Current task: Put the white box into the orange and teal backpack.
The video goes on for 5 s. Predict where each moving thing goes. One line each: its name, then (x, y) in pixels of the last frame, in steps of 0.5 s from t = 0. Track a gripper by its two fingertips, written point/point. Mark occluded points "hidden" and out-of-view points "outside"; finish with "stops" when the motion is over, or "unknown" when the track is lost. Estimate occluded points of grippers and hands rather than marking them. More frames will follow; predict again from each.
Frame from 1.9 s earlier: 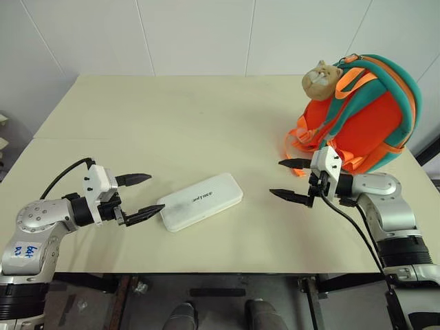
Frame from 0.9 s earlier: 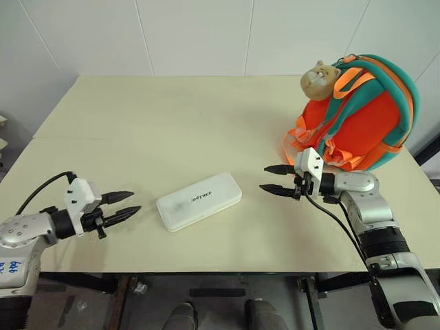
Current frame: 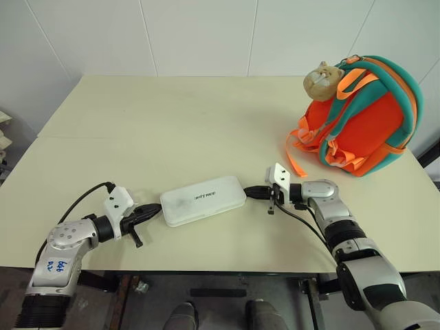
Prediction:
white box: (203, 201) (228, 204) (233, 202) (233, 202) (233, 202) (234, 202) (229, 202) (234, 202) (218, 189) (204, 195) (194, 191)
orange and teal backpack: (360, 115) (360, 115) (360, 115) (360, 115) (360, 115) (360, 115) (360, 115) (360, 115) (360, 115) (358, 113) (343, 112)
tan plush zipper charm: (320, 82) (320, 82) (320, 82) (320, 82) (320, 82) (320, 82) (320, 82) (320, 82) (320, 82) (317, 80) (298, 82)
left gripper: (161, 205)/(162, 207) (185, 197)/(186, 200) (190, 195)/(191, 197) (169, 190)/(180, 201) (188, 198)/(194, 199) (199, 200)/(208, 200) (206, 199)/(214, 199) (212, 202)/(216, 201) (199, 193)/(203, 191) (186, 201)/(189, 199) (178, 198)/(181, 196)
right gripper: (244, 190)/(243, 192) (269, 200)/(269, 202) (275, 200)/(274, 202) (293, 184)/(285, 207) (284, 195)/(280, 221) (273, 198)/(269, 225) (269, 200)/(264, 227) (274, 203)/(267, 230) (329, 153)/(306, 169) (324, 109)/(307, 121) (302, 108)/(294, 114)

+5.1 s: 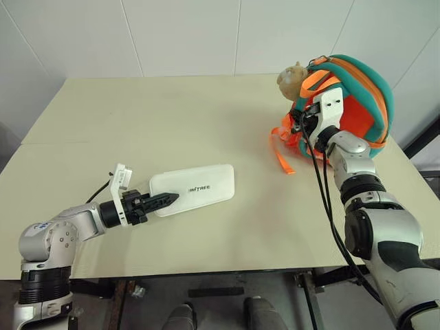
white box: (192, 190) (169, 175) (155, 181) (163, 167) (171, 150) (195, 146) (228, 143) (258, 141) hidden hidden hidden
orange and teal backpack: (340, 111) (278, 124) (270, 145) (272, 152) (273, 157) (271, 158) (267, 158) (265, 159) (265, 161) (264, 160) (262, 158)
tan plush zipper charm: (294, 82) (229, 111) (230, 147) (232, 153) (232, 157) (231, 159) (228, 159) (225, 161) (223, 164) (221, 163) (214, 153)
left gripper: (177, 197)/(179, 195) (156, 184)/(158, 181) (142, 190)/(144, 187) (145, 178)/(148, 177) (150, 163)/(154, 162) (172, 154)/(175, 157) (205, 143)/(208, 152) (239, 137)/(240, 151) (228, 137)/(230, 163) (209, 139)/(214, 175) (209, 134)/(213, 169)
right gripper: (298, 108)/(291, 113) (241, 122)/(236, 124) (255, 164)/(252, 168) (258, 175)/(256, 178) (258, 186)/(256, 189) (257, 187)/(255, 190) (255, 186)/(253, 189) (252, 186)/(250, 189) (250, 189)/(248, 192) (248, 188)/(246, 191) (247, 184)/(245, 187)

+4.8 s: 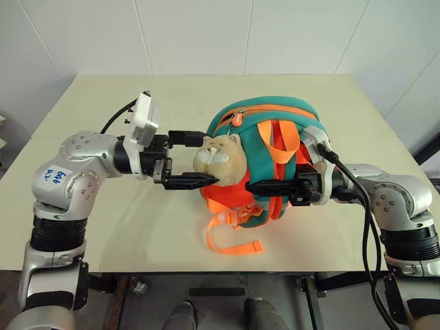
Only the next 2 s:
tan plush zipper charm: (220, 160) (205, 141) (190, 149) (183, 183) (186, 194)
left gripper: (215, 138)/(219, 179) (199, 127)/(204, 155) (185, 140)/(190, 157) (180, 175)/(184, 191) (175, 186)/(183, 208)
right gripper: (247, 185)/(245, 188) (247, 183)/(245, 186) (246, 182)/(244, 185) (247, 188)/(245, 190) (254, 197)/(251, 199)

